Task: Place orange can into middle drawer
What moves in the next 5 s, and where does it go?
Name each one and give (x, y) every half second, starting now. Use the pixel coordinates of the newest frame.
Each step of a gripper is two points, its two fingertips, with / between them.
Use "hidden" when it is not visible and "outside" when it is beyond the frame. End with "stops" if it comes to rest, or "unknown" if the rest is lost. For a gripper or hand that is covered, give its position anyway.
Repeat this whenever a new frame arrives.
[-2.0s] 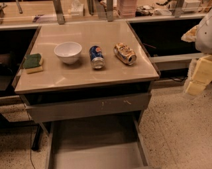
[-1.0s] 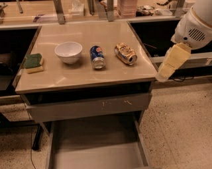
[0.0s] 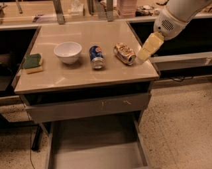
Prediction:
robot gripper: (138, 62)/(157, 35) (129, 59)/(149, 36) (114, 50)/(137, 37) (113, 49)/(137, 37) (112, 49)/(137, 39) (113, 52)/(138, 42) (114, 55)/(138, 46) (114, 57)/(138, 48) (116, 58)/(137, 49) (119, 59)/(131, 50) (121, 58)/(130, 50)

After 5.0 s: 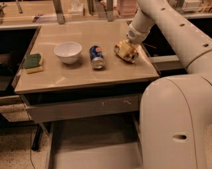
orange can: (126, 52) (133, 51) (141, 53) (147, 58) (147, 64) (151, 78) (153, 83) (135, 106) (118, 128) (108, 133) (98, 138)
robot gripper: (121, 58)/(130, 50) (127, 57)/(135, 49) (135, 60)/(143, 52) (139, 65)/(148, 57) (139, 71)/(148, 62) (142, 85)/(151, 75) (144, 90)/(153, 80) (127, 113)/(135, 102) (110, 136)/(117, 125) (100, 141)/(107, 130) (90, 145)/(97, 135)

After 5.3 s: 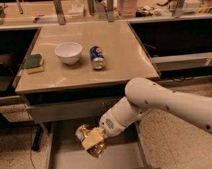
orange can: (91, 141) (91, 142) (90, 143) (91, 145) (91, 147) (92, 149) (92, 150) (93, 148) (96, 145) (98, 145) (100, 145)
robot gripper: (83, 148)/(90, 138) (83, 148)/(90, 139) (83, 148)/(90, 140) (84, 150)/(90, 142) (84, 151)/(90, 144) (85, 152)/(91, 147) (85, 152)/(91, 148) (87, 150)/(92, 146) (90, 145)/(96, 143) (92, 145)/(97, 144) (93, 145)/(99, 144)

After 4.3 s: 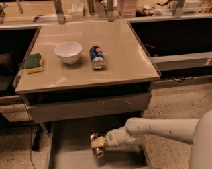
robot gripper: (91, 146)/(97, 144) (93, 145)/(98, 144) (94, 145)/(99, 144) (94, 145)/(99, 145) (94, 145)/(99, 145) (94, 145)/(99, 145) (94, 145)/(99, 145) (91, 143)/(101, 146) (89, 141)/(102, 147) (91, 140)/(104, 147) (93, 137)/(109, 148)

